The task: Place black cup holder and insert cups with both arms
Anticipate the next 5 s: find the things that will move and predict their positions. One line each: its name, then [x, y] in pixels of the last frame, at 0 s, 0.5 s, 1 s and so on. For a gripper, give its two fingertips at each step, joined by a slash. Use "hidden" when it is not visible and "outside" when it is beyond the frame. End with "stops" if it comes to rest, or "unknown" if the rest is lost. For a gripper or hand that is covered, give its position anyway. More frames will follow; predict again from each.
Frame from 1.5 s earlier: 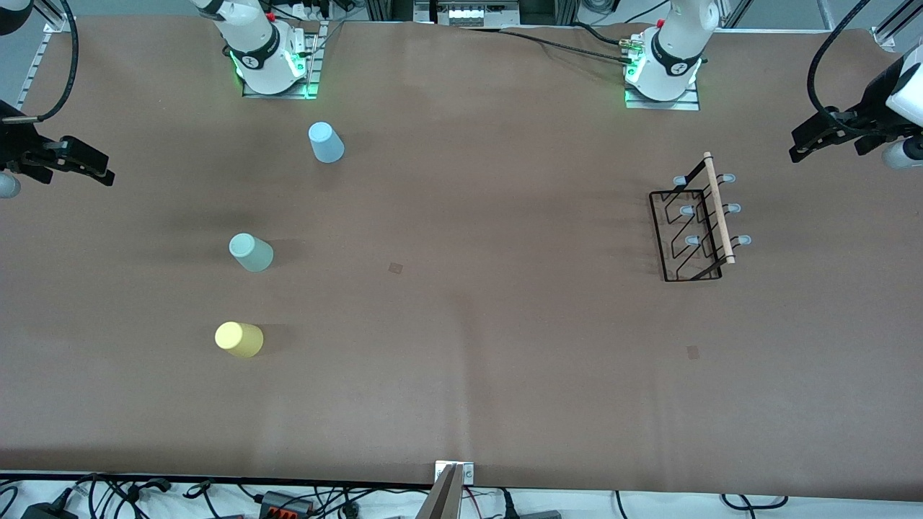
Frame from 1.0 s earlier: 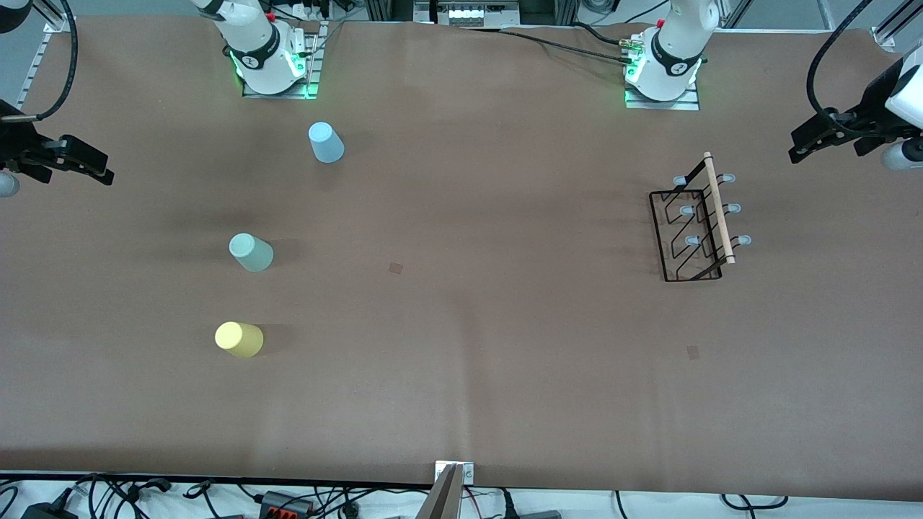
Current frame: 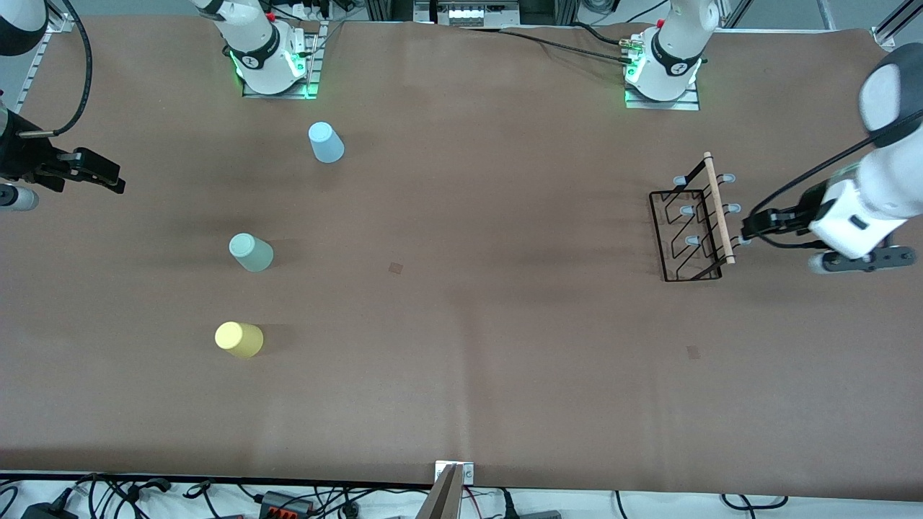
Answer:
black wire cup holder with wooden handle: [697, 225] [697, 225] [697, 225] [697, 225] [697, 225] [696, 224] [692, 221] [663, 218] [587, 215] [511, 212] [472, 206]
robot's left gripper: [746, 234]/[796, 230] [706, 222]/[750, 219] [694, 207]/[735, 209] [698, 204]/[728, 205] [705, 204]/[722, 205] [713, 205]/[720, 205] [713, 199]/[720, 200] [690, 194]/[698, 196] [599, 188]/[606, 190] [515, 185]/[522, 187] [470, 183]/[477, 185]

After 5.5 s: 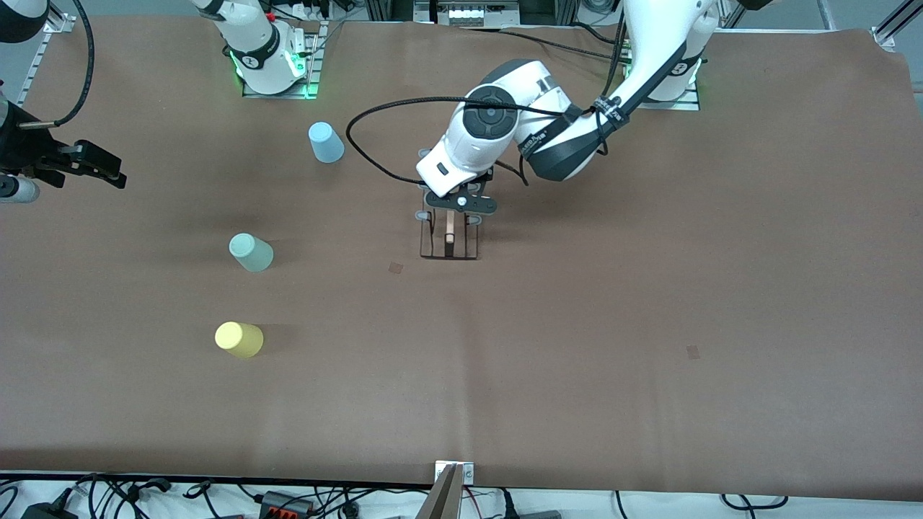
robot's left gripper: [447, 180]/[455, 181] [436, 179]/[444, 179] [438, 184]/[446, 185] [446, 194]/[468, 194] [487, 213]/[512, 213] [522, 228]/[561, 236] [547, 232]/[594, 250] [629, 238]/[679, 258] [757, 209]/[815, 219] [796, 184]/[855, 188] [791, 181]/[849, 179]
robot's right gripper: [65, 183]/[121, 183] [63, 183]/[119, 184] [82, 197]/[136, 197] [136, 225]/[183, 224] [196, 234]/[238, 230] [206, 246]/[245, 244] [216, 246]/[253, 245] [219, 243]/[257, 241] [218, 246]/[256, 244] [220, 246]/[257, 245] [229, 247]/[254, 247]

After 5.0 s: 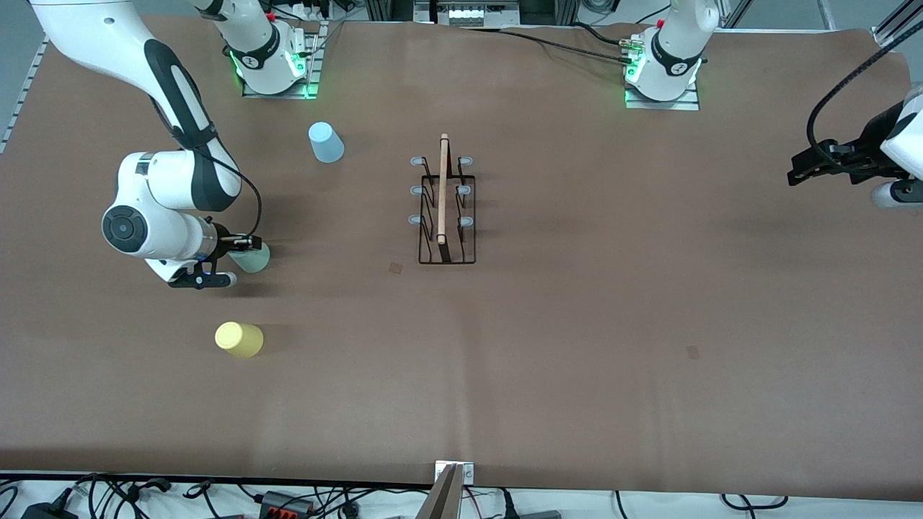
pale green cup: [248, 255] [237, 262] [314, 222] [399, 174] hidden hidden hidden hidden hidden [418, 173] [418, 173]
robot's right gripper: [228, 247]/[255, 246] [215, 253]/[242, 252] [280, 222]/[309, 220] [373, 166]/[403, 163] [388, 153]/[418, 150] [393, 152]/[422, 148] [398, 152]/[426, 148] [402, 161]/[429, 157] [395, 163]/[434, 160] [369, 173]/[413, 174] [265, 255]/[309, 268]

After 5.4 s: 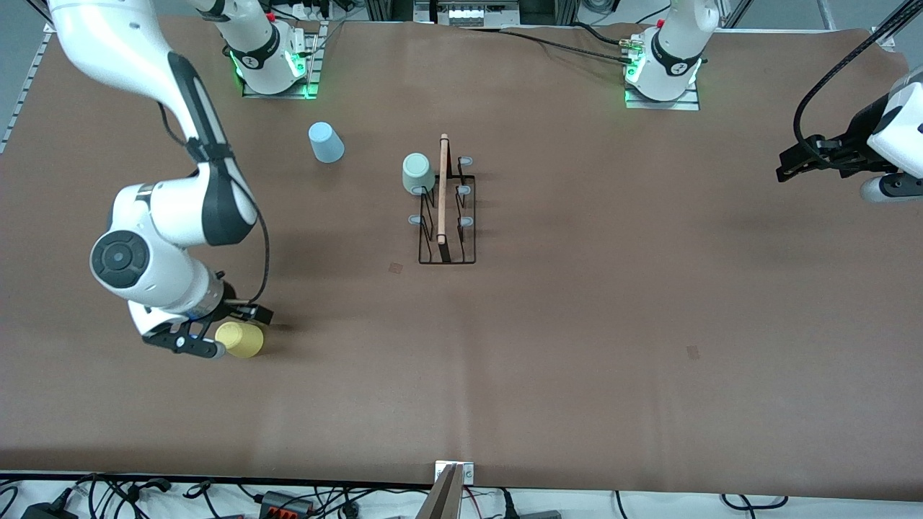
yellow cup: [239, 339] [239, 339] [239, 339] [239, 339] [238, 336] [272, 315] [331, 272] [375, 245] [407, 230] [418, 227] [418, 230]
robot's right gripper: [222, 309]/[263, 319] [198, 342]/[240, 341] [206, 346]/[247, 342] [209, 345]/[249, 340] [214, 341]/[242, 338] [237, 322]/[266, 316] [309, 279]/[338, 274] [381, 235]/[410, 228] [396, 226]/[425, 220] [400, 231]/[428, 226] [396, 232]/[426, 229]

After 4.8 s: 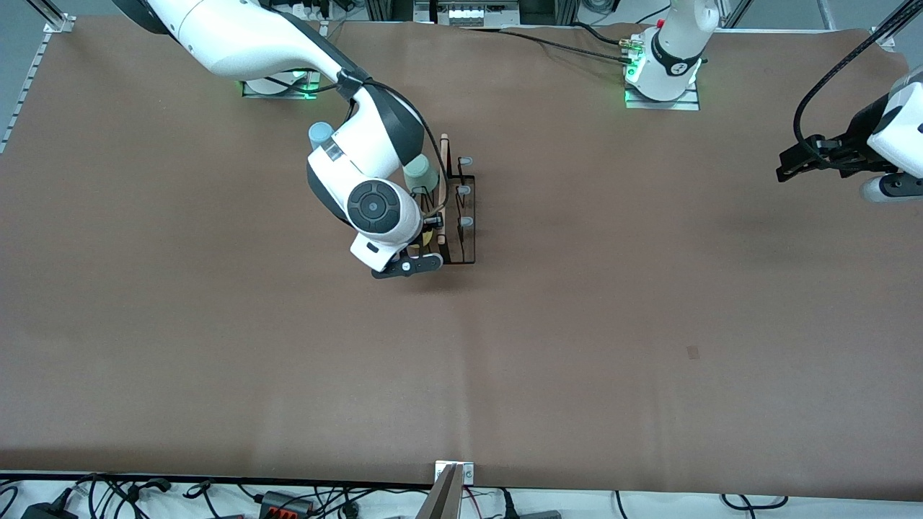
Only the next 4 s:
robot's right gripper: [397, 232]/[426, 228] [388, 231]/[430, 230] [340, 237]/[387, 240] [225, 262]/[277, 265] [116, 268]/[173, 272] [33, 246]/[94, 249] [50, 229]/[108, 232] [52, 195]/[111, 198] [59, 189]/[116, 192]

